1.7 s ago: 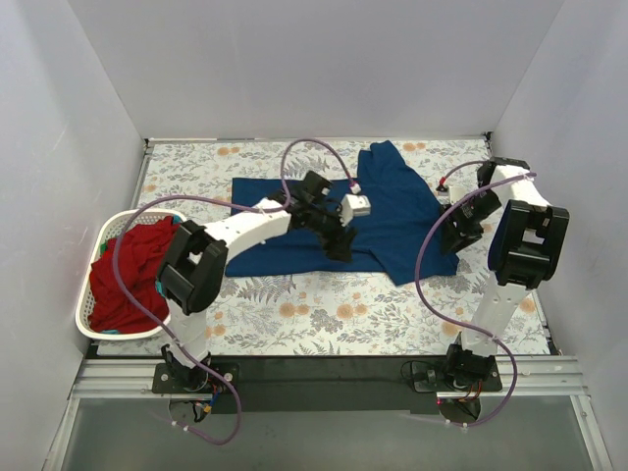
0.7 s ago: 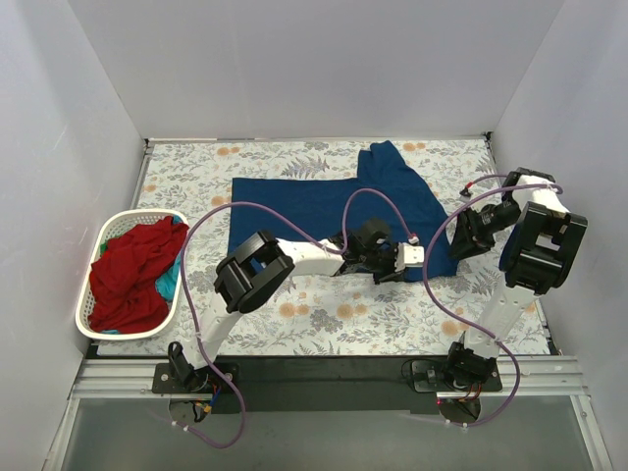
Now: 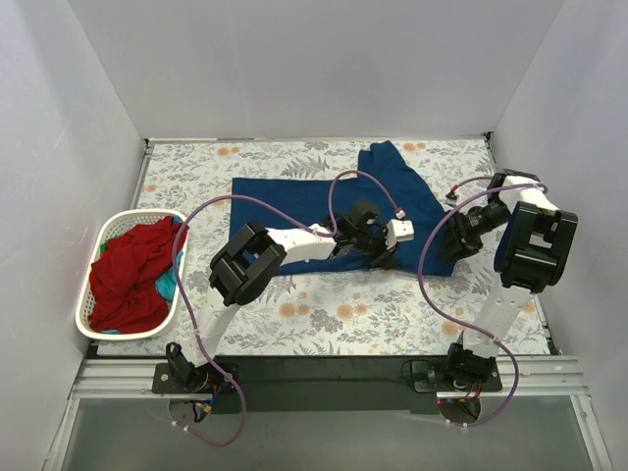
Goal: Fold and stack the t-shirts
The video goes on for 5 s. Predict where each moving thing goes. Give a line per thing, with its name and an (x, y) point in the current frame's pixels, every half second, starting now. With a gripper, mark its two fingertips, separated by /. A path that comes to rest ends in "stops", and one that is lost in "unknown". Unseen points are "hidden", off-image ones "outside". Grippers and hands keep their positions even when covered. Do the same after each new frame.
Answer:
robot's left gripper: (395, 265)/(395, 267) (395, 263)/(395, 265) (394, 263)/(394, 266) (389, 266)/(390, 274) (383, 271)/(384, 278) (384, 275)/(384, 277) (383, 243)/(383, 245) (374, 223)/(374, 224) (364, 212)/(365, 213) (359, 209)/(360, 210) (355, 210)/(356, 211)
robot's right gripper: (437, 259)/(444, 262) (435, 266)/(444, 269) (435, 269)/(441, 270) (435, 269)/(435, 269) (434, 265)/(434, 265) (431, 252)/(431, 252) (434, 224)/(434, 224) (425, 204)/(425, 204) (417, 191)/(417, 191) (412, 188)/(412, 188) (406, 192)/(406, 192)

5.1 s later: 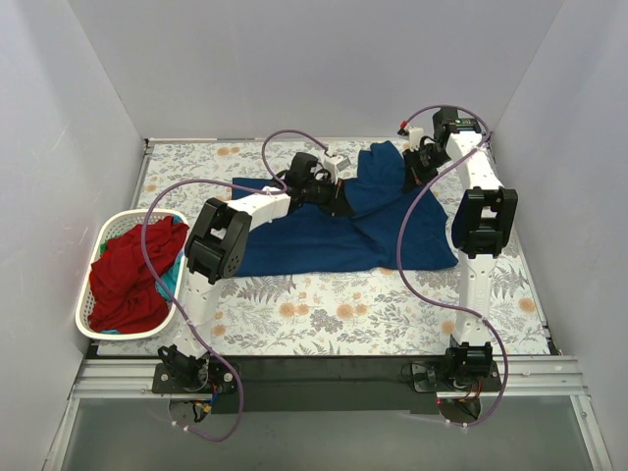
dark blue t-shirt: (344, 216) (344, 216) (344, 216) (344, 216) (344, 216) (344, 216) (346, 223) (349, 238) stops
robot's left gripper: (353, 213)/(354, 214) (348, 212)/(351, 213) (284, 210)/(296, 212) (237, 250)/(252, 251) (226, 260)/(243, 261) (226, 270)/(237, 270) (226, 282)/(228, 282) (223, 291)/(229, 291) (233, 210)/(245, 212) (241, 200)/(254, 200) (242, 203)/(258, 201)
robot's right gripper: (405, 192)/(405, 192) (401, 188)/(401, 188) (428, 205)/(444, 200) (444, 251)/(455, 249) (445, 261)/(452, 260) (451, 261)/(451, 261) (458, 273)/(458, 273) (457, 292)/(468, 288) (454, 192)/(467, 187) (422, 183)/(436, 177) (407, 189)/(419, 183)

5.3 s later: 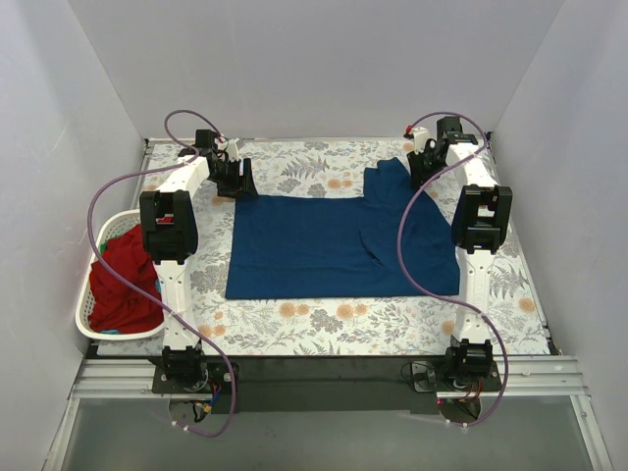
dark blue t-shirt: (349, 238) (349, 238) (349, 238) (349, 238) (349, 239) (350, 239) (350, 239) (349, 241) (348, 244) (348, 250) (348, 256)
robot's left gripper: (242, 198)/(257, 196) (242, 190)/(254, 190) (244, 191)/(254, 194) (244, 191)/(251, 194) (241, 194)/(245, 196) (240, 197)/(243, 198) (240, 196)/(241, 196) (236, 194)/(237, 194) (232, 200)/(233, 201) (228, 213)/(229, 214) (227, 230)/(228, 232)
robot's right gripper: (411, 186)/(414, 184) (405, 186)/(405, 186) (411, 185)/(411, 185) (413, 186)/(413, 186) (413, 184)/(413, 184) (414, 180)/(414, 180) (416, 177)/(416, 177) (421, 180)/(421, 180) (428, 182)/(428, 182) (431, 201)/(431, 201) (435, 224)/(435, 224)

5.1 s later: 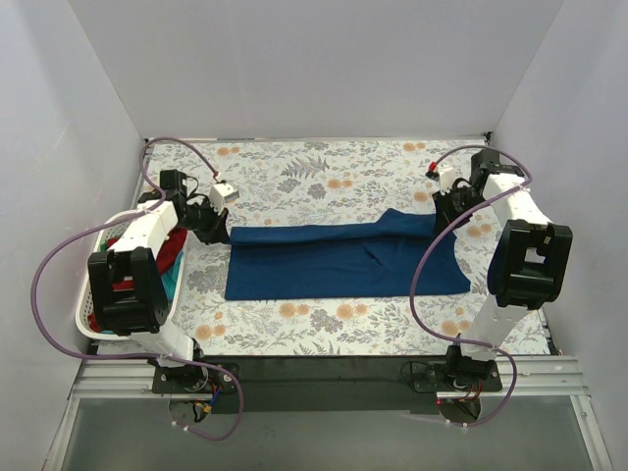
robot's left gripper: (228, 238)/(229, 239) (226, 236)/(228, 237) (224, 220)/(225, 221) (226, 251)/(227, 253) (227, 251)/(228, 252) (227, 253)/(229, 255) (231, 230)/(237, 238) (328, 196)/(336, 203) (358, 212)/(371, 215) (372, 216)/(384, 219) (383, 219)/(393, 221)
robot's right gripper: (435, 232)/(435, 232) (435, 236)/(435, 236) (436, 236)/(436, 236) (435, 250)/(435, 250) (436, 242)/(436, 242) (437, 257)/(437, 257) (444, 242)/(450, 239) (440, 227)/(447, 226) (438, 227)/(445, 227) (438, 234)/(444, 234) (440, 233)/(440, 233)

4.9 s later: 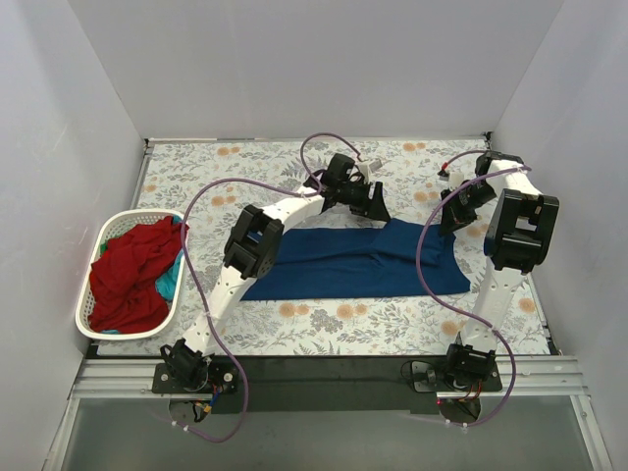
dark blue t-shirt: (348, 261) (348, 261) (348, 260) (348, 261) (347, 262) (347, 262) (347, 263) (347, 263) (347, 263) (348, 258) (351, 242)
robot's left gripper: (381, 218)/(392, 221) (390, 222)/(396, 223) (396, 221)/(397, 221) (391, 225)/(392, 225) (387, 267)/(388, 267) (385, 269)/(386, 269) (381, 242)/(382, 243) (363, 250)/(369, 252) (350, 239)/(357, 242) (306, 240)/(313, 241) (280, 238)/(287, 241)
robot's right gripper: (440, 234)/(441, 234) (439, 228)/(439, 228) (440, 229)/(440, 229) (441, 238)/(441, 238) (443, 256)/(443, 256) (443, 254)/(443, 254) (436, 242)/(436, 242) (439, 239)/(446, 236) (435, 246)/(440, 244) (431, 254)/(435, 252) (420, 191)/(428, 184)

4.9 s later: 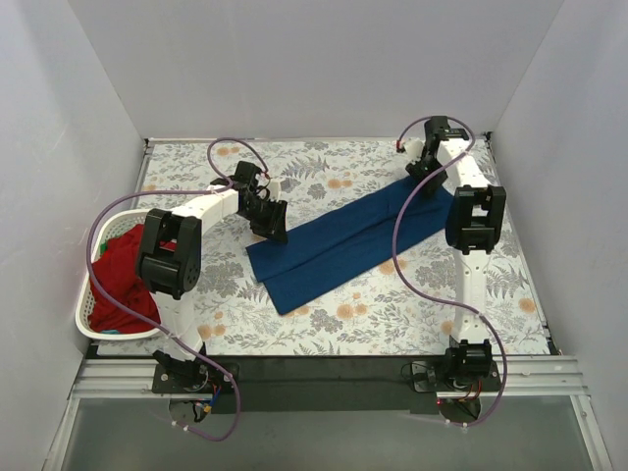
dark blue t-shirt: (351, 242) (352, 240) (355, 251) (359, 275) (354, 268) (350, 262) (349, 259) (345, 254) (340, 247) (337, 235) (336, 232)
robot's left gripper: (280, 240)/(288, 242) (280, 237)/(286, 240) (286, 283)/(291, 288) (319, 292)/(324, 299) (312, 233)/(320, 235) (311, 223)/(321, 222) (327, 220)/(335, 217) (320, 213)/(328, 209) (315, 207)/(322, 202) (312, 198)/(319, 194) (303, 185)/(325, 176)
robot's right gripper: (426, 197)/(431, 193) (439, 162)/(455, 152) (453, 189)/(468, 184) (433, 204)/(435, 204) (398, 210)/(398, 210) (362, 186)/(363, 186) (373, 149)/(382, 142) (368, 205)/(369, 204) (364, 199)/(365, 198) (358, 187)/(362, 185) (350, 169)/(370, 157)

